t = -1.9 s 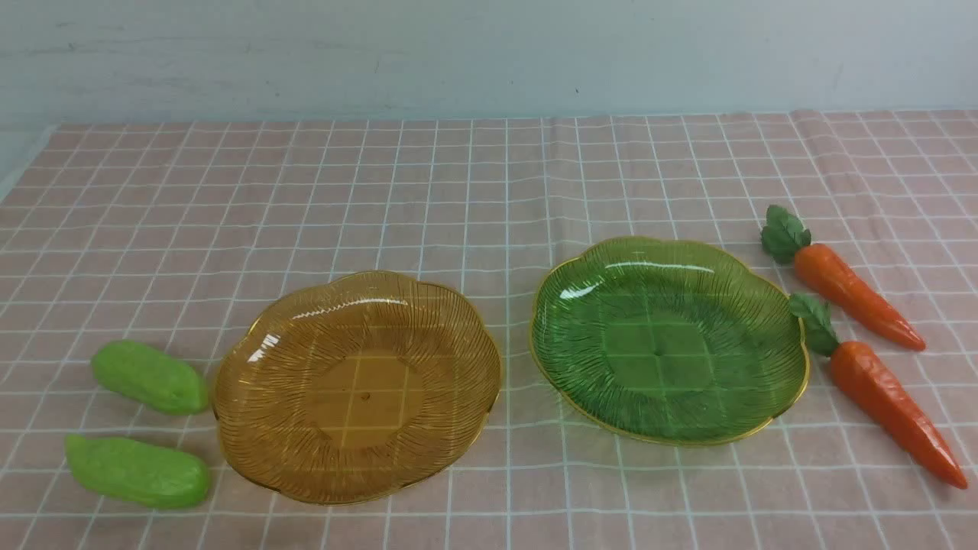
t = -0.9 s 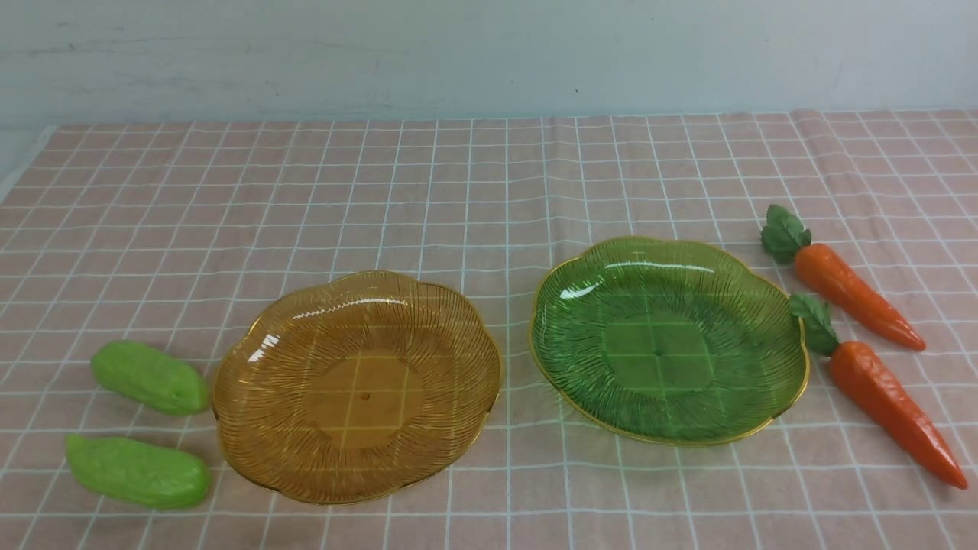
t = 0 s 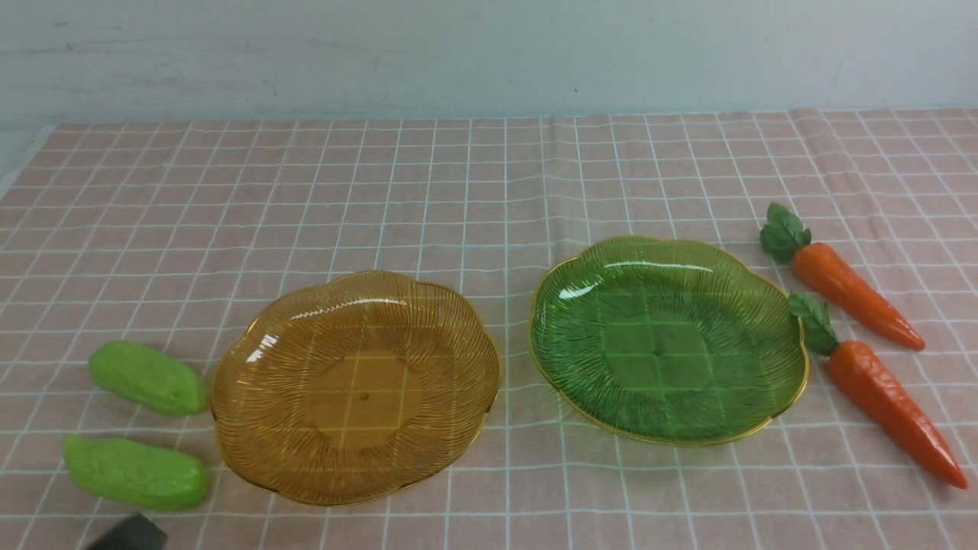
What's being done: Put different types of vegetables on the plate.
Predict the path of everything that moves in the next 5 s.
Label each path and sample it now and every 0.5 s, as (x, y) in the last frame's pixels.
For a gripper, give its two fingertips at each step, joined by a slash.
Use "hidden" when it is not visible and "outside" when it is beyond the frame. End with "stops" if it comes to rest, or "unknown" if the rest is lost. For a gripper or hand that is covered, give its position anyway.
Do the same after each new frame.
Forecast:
orange carrot with leaves: (882, 393) (882, 393) (882, 393) (882, 393) (816, 292) (761, 307) (707, 322) (674, 332) (669, 329) stops
orange carrot with leaves: (840, 280) (840, 280) (840, 280) (840, 280) (840, 280) (844, 270) (848, 260) (774, 251) (663, 337) (634, 369) (631, 371)
robot's left gripper: (153, 546)/(153, 546) outside outside outside outside outside outside outside (77, 521)/(135, 499) (74, 487)/(149, 445) (101, 485)/(158, 451)
robot's right gripper: outside outside (914, 366)/outside (852, 428)/(903, 411) (798, 318)/(830, 315) (744, 278)/(817, 260) (822, 324)/(876, 304) (803, 255)/(832, 255) (711, 335)/(785, 319) (711, 285)/(781, 275) (712, 285)/(780, 275)

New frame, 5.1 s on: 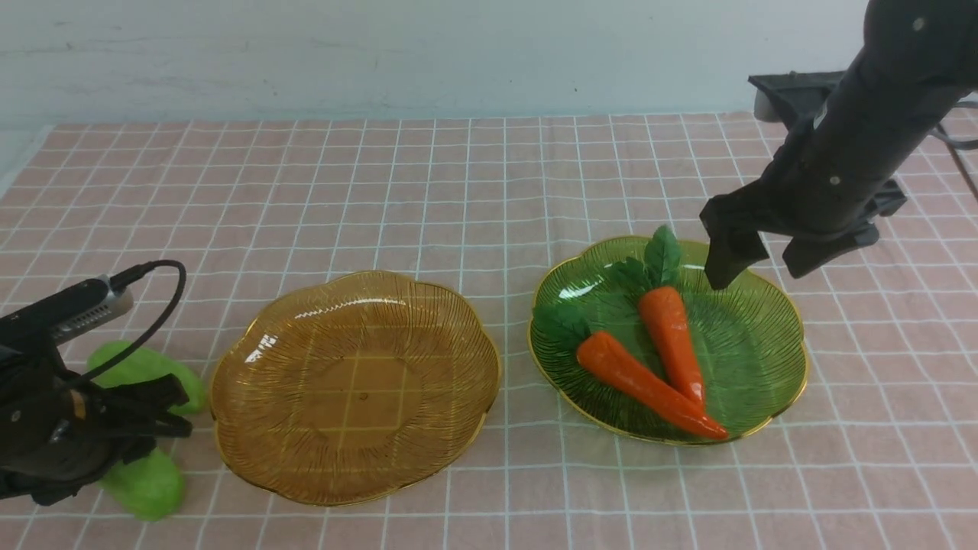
green gourd: (131, 472) (117, 478) (103, 484) (202, 422) (331, 343) (298, 366) stops
green gourd: (150, 377) (150, 377) (150, 377) (150, 377) (150, 377) (150, 381) (150, 391) (175, 319) (325, 335) (366, 350) (370, 354)
robot's left gripper: (103, 478)/(143, 455) (45, 475)/(49, 473) (54, 530)/(140, 494) (278, 372)/(317, 362) (268, 322)/(350, 312) (60, 341)/(157, 331) (117, 404)/(185, 388) (146, 369)/(189, 367) (366, 342)/(407, 346) (364, 323)/(415, 332) (400, 277)/(400, 277)
robot's right gripper: (712, 285)/(780, 275) (713, 285)/(780, 276) (713, 286)/(781, 276) (701, 285)/(769, 279) (701, 285)/(769, 279) (701, 285)/(769, 279) (701, 286)/(769, 279) (702, 287)/(767, 278) (825, 281)/(826, 281) outside outside

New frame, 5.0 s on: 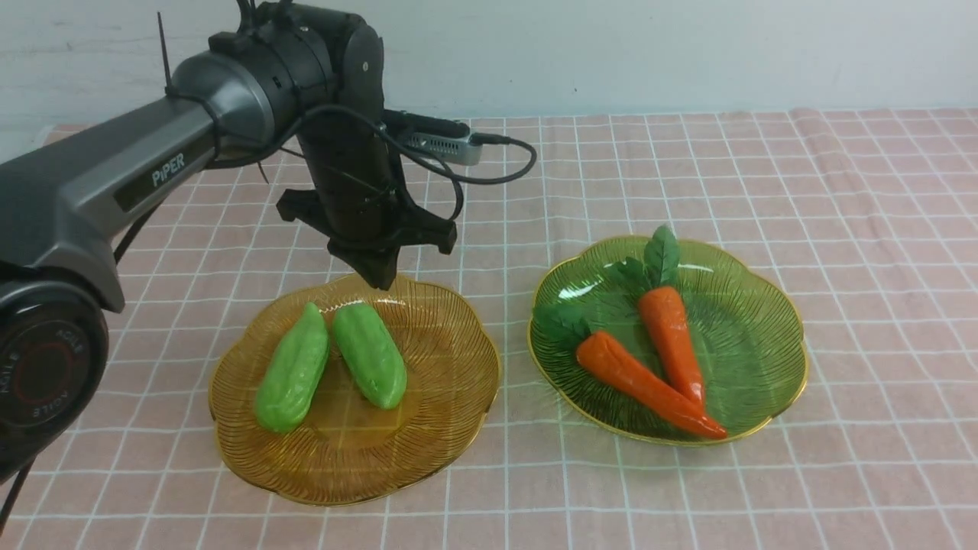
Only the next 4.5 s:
robot's left gripper: (400, 277)/(400, 277) (395, 156)/(395, 156) (412, 133)/(412, 133) (371, 137)/(371, 137) (239, 336)/(239, 336) (180, 471)/(180, 471) (73, 543)/(74, 543) outside stops

